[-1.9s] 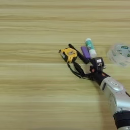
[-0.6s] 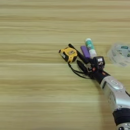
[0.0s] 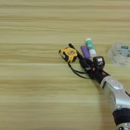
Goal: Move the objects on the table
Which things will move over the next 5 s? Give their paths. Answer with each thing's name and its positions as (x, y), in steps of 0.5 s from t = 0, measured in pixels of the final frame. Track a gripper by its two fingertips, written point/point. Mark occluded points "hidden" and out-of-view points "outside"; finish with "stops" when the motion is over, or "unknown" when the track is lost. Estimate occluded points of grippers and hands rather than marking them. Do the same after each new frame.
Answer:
black marker pen: (78, 54) (78, 54) (78, 48) (76, 44) (64, 50) (52, 56) (52, 57) stops
black robot gripper: (79, 60)/(82, 58) (78, 59)/(81, 58) (79, 55)/(82, 53) (77, 52)/(81, 50) (66, 58)/(70, 56) (56, 64)/(59, 61) (55, 64)/(58, 62) (54, 65)/(60, 62) (51, 64)/(61, 59) (56, 58)/(69, 53) (61, 52)/(77, 47)

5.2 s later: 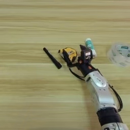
yellow and black tape measure: (68, 55) (68, 55) (68, 55) (69, 56) (69, 57) (70, 58) (71, 59) stops
black robot gripper: (63, 50)/(80, 45) (63, 51)/(80, 47) (63, 52)/(79, 48) (63, 53)/(78, 50) (63, 56)/(78, 52) (63, 58)/(78, 55) (64, 60)/(79, 56) (64, 60)/(80, 56) (67, 56)/(84, 52) (72, 49)/(90, 46) (79, 44)/(96, 43)

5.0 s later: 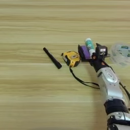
green and white glue stick: (91, 48) (91, 48) (91, 48) (91, 48) (91, 47) (92, 47) (92, 47) (92, 47) (90, 46) (87, 46) (83, 46)
black robot gripper: (79, 44)/(96, 43) (82, 47)/(100, 46) (84, 49)/(101, 48) (85, 49)/(102, 48) (86, 49)/(100, 48) (88, 49)/(98, 48) (89, 49)/(96, 48) (89, 49)/(96, 48) (88, 49)/(95, 48) (84, 49)/(91, 47) (80, 49)/(87, 47)

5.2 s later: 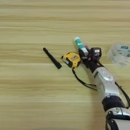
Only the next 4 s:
yellow and black tape measure: (72, 60) (71, 61) (70, 61) (70, 61) (69, 61) (68, 61) (67, 61) stops
green and white glue stick: (81, 47) (81, 48) (83, 50) (82, 53) (79, 54) (79, 53) (77, 54) (76, 54) (75, 54)
black robot gripper: (79, 49)/(86, 47) (78, 50)/(85, 49) (80, 53)/(88, 51) (80, 56)/(87, 54) (78, 57)/(84, 55) (77, 57)/(85, 55) (77, 52)/(89, 50) (79, 43)/(95, 43) (81, 36)/(100, 37)

